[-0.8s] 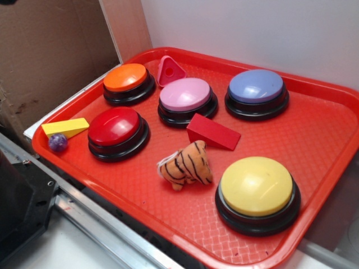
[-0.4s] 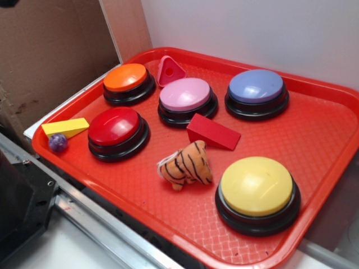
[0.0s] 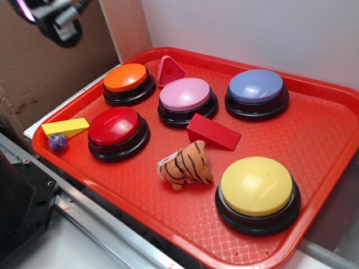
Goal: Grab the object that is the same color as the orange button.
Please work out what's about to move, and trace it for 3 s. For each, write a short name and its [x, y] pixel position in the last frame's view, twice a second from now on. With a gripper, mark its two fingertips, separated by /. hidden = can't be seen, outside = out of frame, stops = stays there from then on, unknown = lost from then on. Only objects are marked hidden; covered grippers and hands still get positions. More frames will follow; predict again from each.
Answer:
orange striped plush tiger: [186, 166] [186, 166] [187, 166] [187, 165] [175, 125] [159, 75] [150, 45]
robot's right gripper: [42, 18]/[68, 33] [142, 86]/[161, 109] [179, 129]/[199, 160] [183, 154]/[202, 187] [184, 159]/[200, 186] [170, 114]/[187, 131] [137, 31]/[162, 36]

